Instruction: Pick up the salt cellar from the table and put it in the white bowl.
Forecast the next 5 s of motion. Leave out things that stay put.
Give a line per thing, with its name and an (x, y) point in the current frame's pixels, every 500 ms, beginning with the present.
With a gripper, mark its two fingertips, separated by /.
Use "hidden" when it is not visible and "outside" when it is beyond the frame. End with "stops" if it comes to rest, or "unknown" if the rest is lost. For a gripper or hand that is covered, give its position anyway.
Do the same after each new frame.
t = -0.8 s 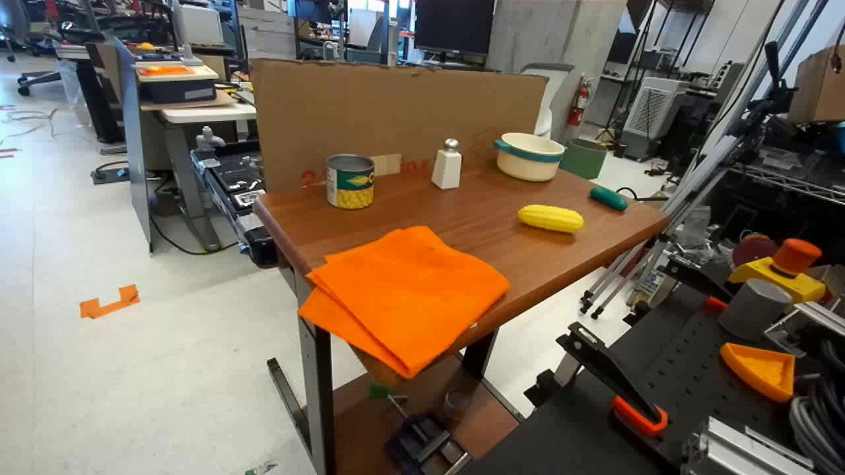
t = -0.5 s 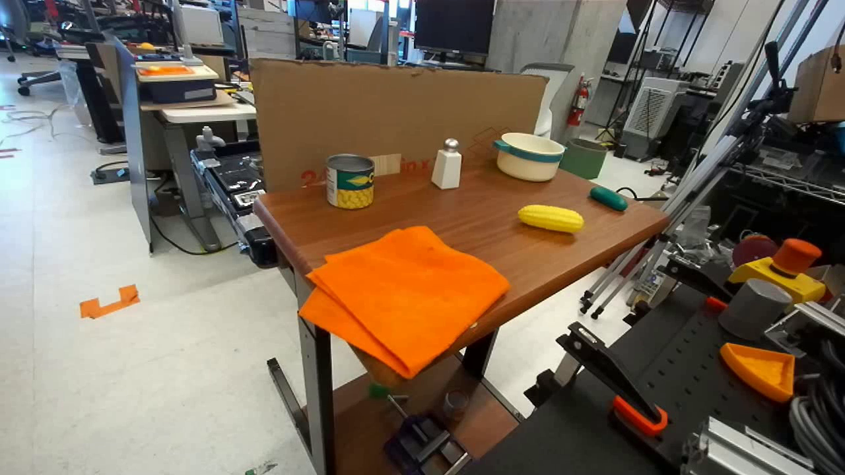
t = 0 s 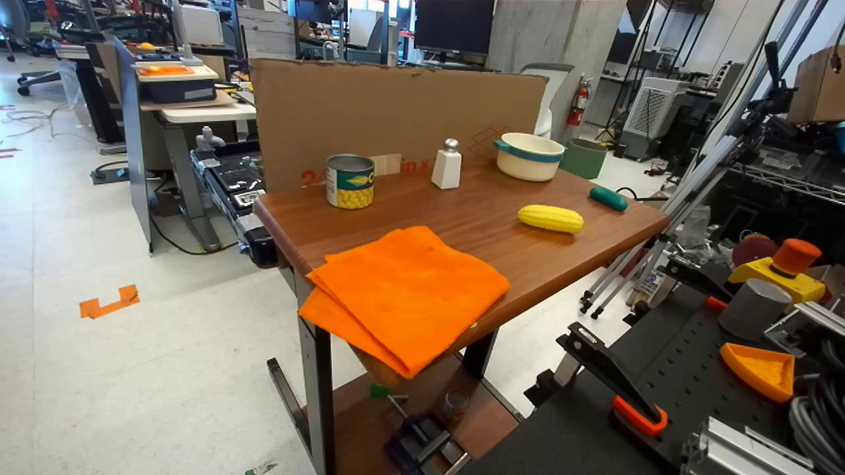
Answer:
white salt shaker: (448, 166) (448, 166) (448, 166) (448, 166) (448, 166) (448, 166) (443, 166) (437, 166) (460, 129) (515, 76) (532, 93)
gripper: outside outside (531, 15)/(483, 1) (516, 77)/(475, 73) (503, 117)/(463, 117) (486, 136)/(446, 137) (473, 157)/(432, 160) (453, 166)/(431, 168) (468, 137)/(447, 138) (539, 61)/(519, 59) (546, 89)/(526, 89)

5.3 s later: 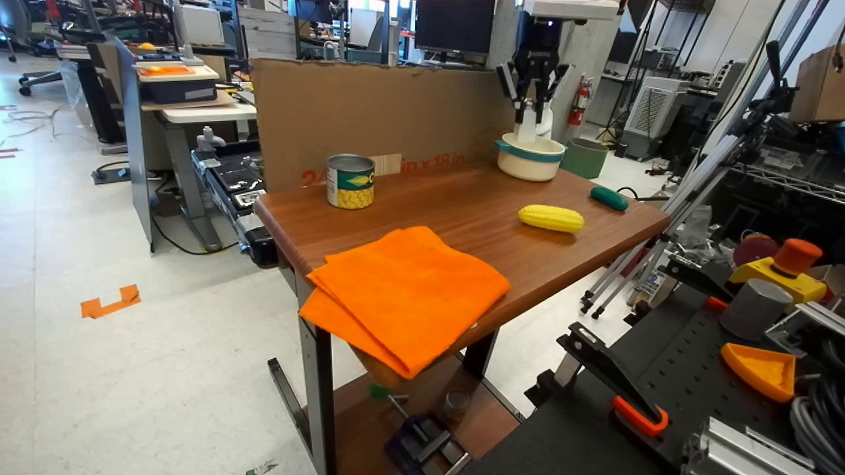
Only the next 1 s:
white salt shaker: (528, 127) (526, 146) (522, 149)
gripper: (537, 123)/(518, 124) (536, 145)/(517, 146) (536, 142)/(507, 144)

